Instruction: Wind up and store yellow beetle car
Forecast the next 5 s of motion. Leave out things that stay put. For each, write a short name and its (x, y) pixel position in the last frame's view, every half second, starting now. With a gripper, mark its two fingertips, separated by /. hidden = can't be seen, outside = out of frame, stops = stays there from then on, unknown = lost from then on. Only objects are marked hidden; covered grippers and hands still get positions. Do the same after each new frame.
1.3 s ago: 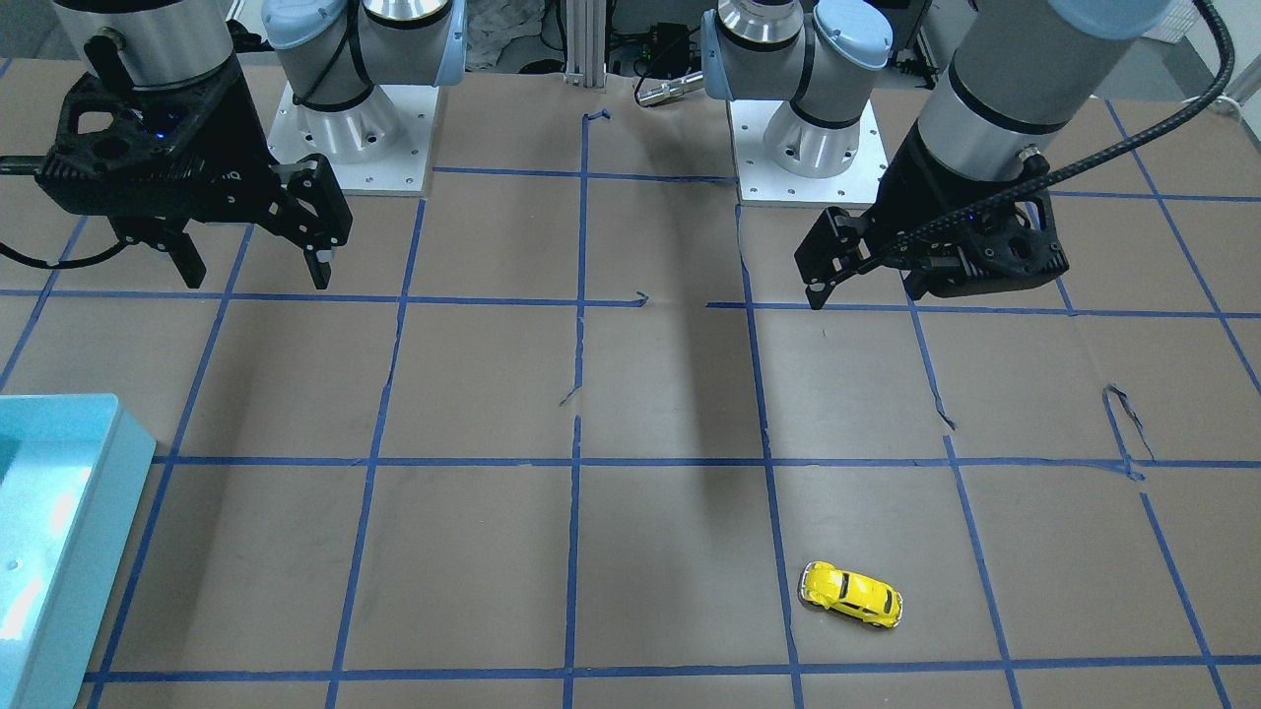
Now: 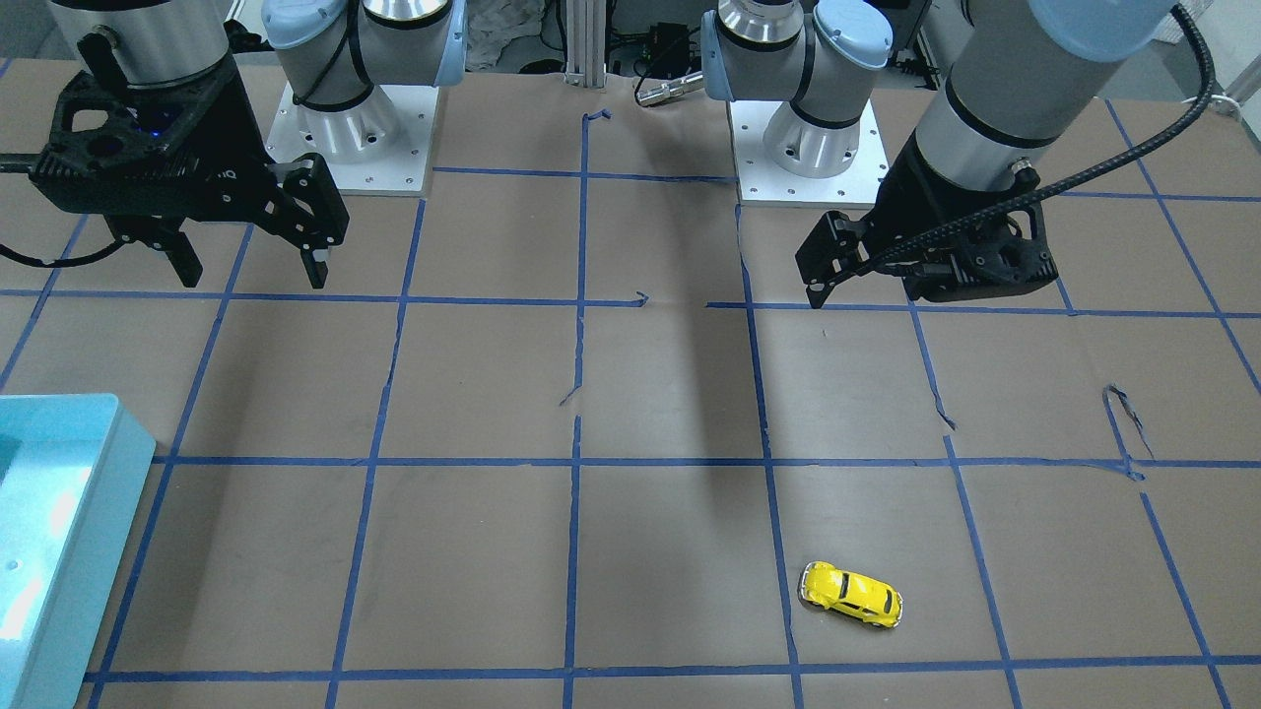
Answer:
robot's left gripper: (902, 294)/(815, 302) (903, 297)/(815, 306) (919, 297)/(829, 305) (919, 296)/(828, 304) (931, 328)/(842, 339) (970, 380)/(897, 413) (938, 445)/(900, 507) (907, 498)/(890, 569) (891, 539)/(885, 613) (876, 545)/(872, 618) (871, 547)/(866, 619)

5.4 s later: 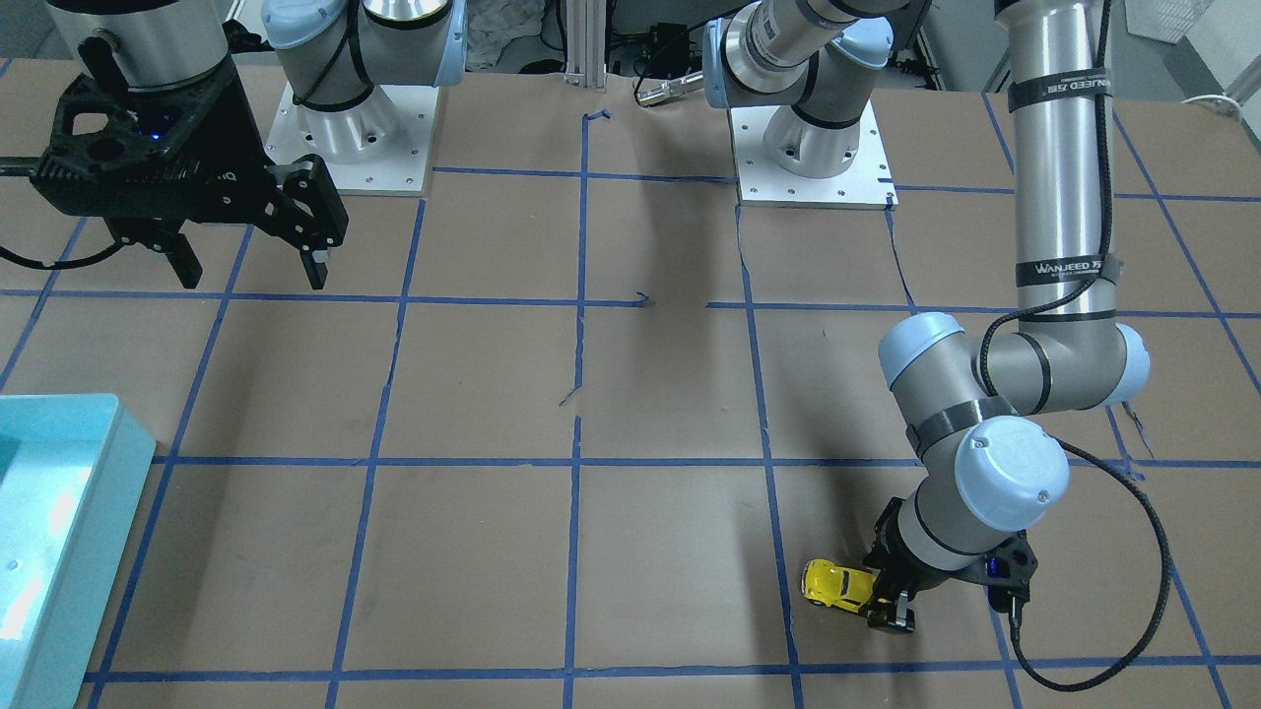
yellow beetle toy car: (851, 591) (824, 586) (797, 580) (783, 578) (791, 582) (798, 585) (823, 587) (858, 587) (888, 587) (912, 586) (925, 584)
robot's left gripper: (871, 558)/(868, 617) (874, 573)/(872, 608) (832, 563)/(833, 600) (782, 559)/(785, 596) (773, 560)/(777, 597) (795, 566)/(799, 602) (835, 569)/(840, 605) (870, 568)/(874, 604) (906, 570)/(915, 606) (931, 565)/(943, 601) (956, 562)/(968, 597)

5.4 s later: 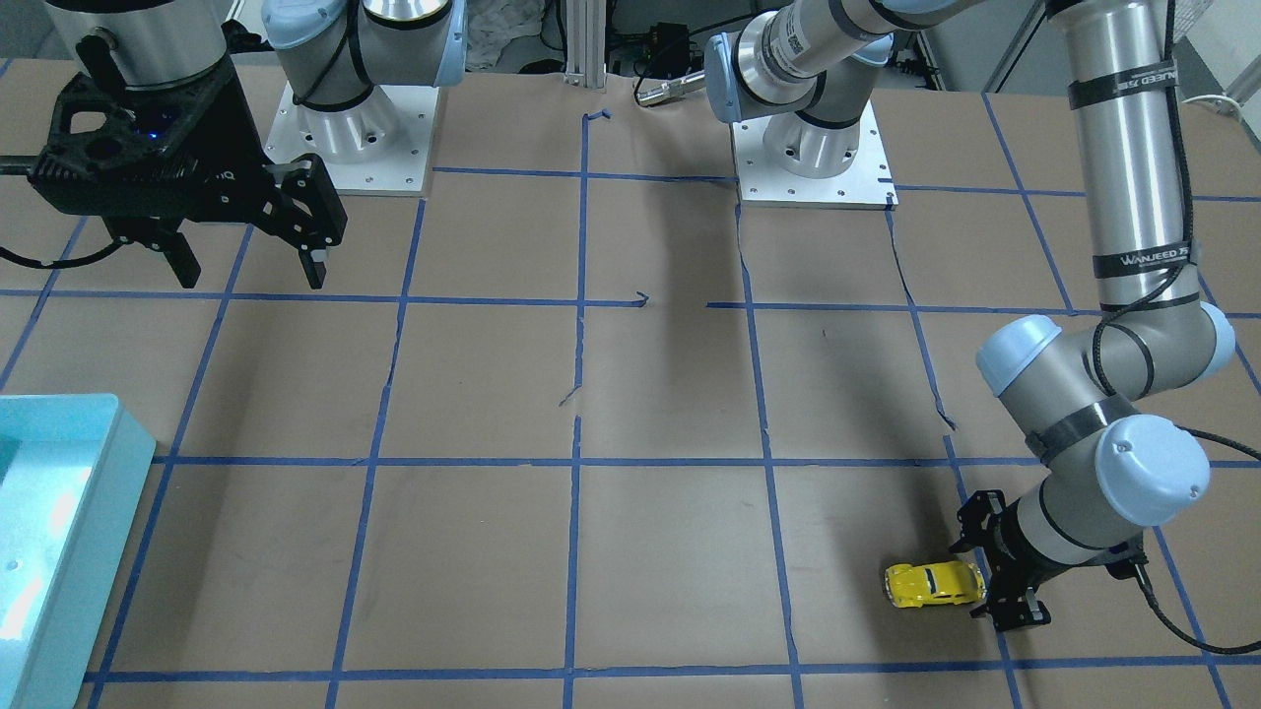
yellow beetle toy car: (934, 583) (596, 605) (258, 627) (156, 636) (163, 640) stops
robot's left gripper: (958, 559)/(973, 604) (965, 549)/(984, 621) (1005, 557)/(985, 620) (1062, 562)/(1010, 611) (1071, 485)/(991, 520) (1010, 388)/(915, 410) (984, 347)/(889, 359) (978, 325)/(884, 331) (960, 319)/(869, 322) (951, 309)/(863, 311) (951, 301)/(863, 304)
robot's right gripper: (317, 280)/(201, 281) (317, 280)/(201, 281) (317, 281)/(202, 281) (317, 280)/(201, 281) (334, 300)/(223, 307) (314, 347)/(208, 373) (234, 419)/(144, 483) (201, 511)/(130, 595) (179, 549)/(137, 638) (174, 575)/(131, 663) (190, 596)/(151, 682)

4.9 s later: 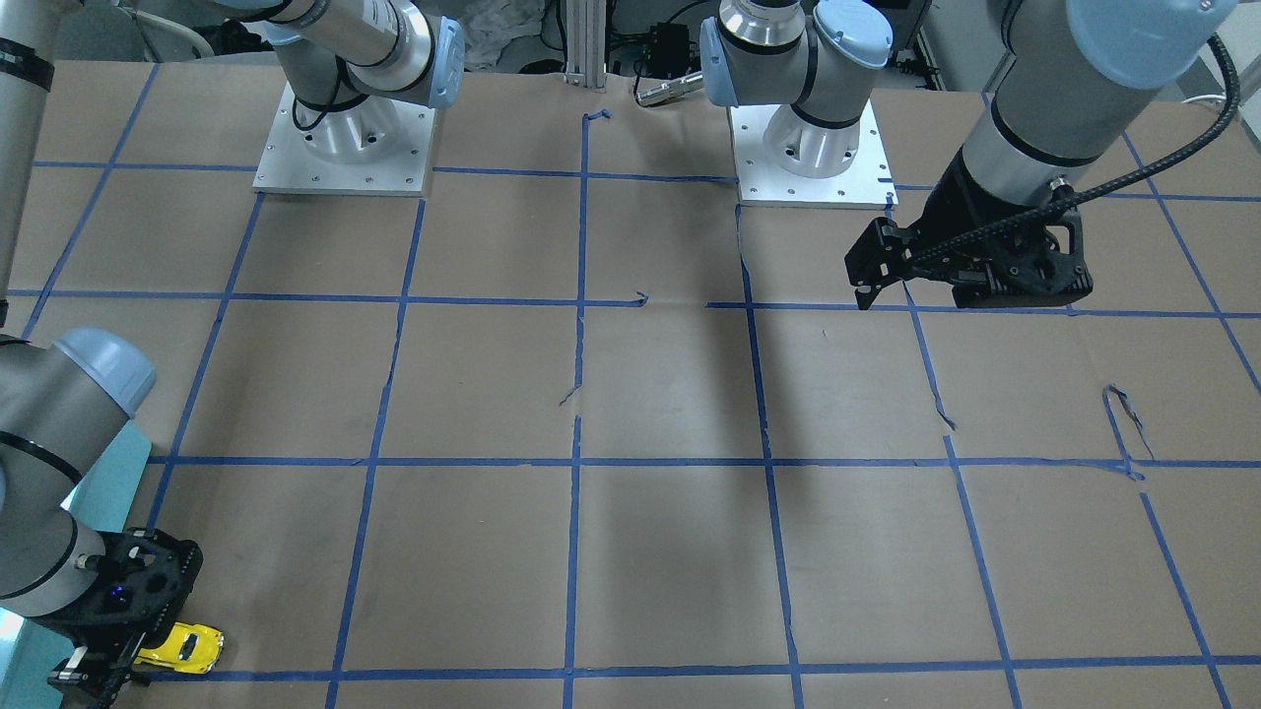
yellow beetle toy car: (167, 642) (167, 642) (158, 627) (142, 609) (91, 592) (40, 575) (0, 563) (2, 569) (3, 575) stops
robot's right gripper: (188, 594)/(148, 680) (200, 607)/(166, 681) (185, 606)/(167, 643) (161, 587)/(139, 626) (51, 524)/(23, 566) outside outside (9, 532)/outside (1, 445)/outside (189, 387)/(100, 463) (356, 365)/(251, 412)

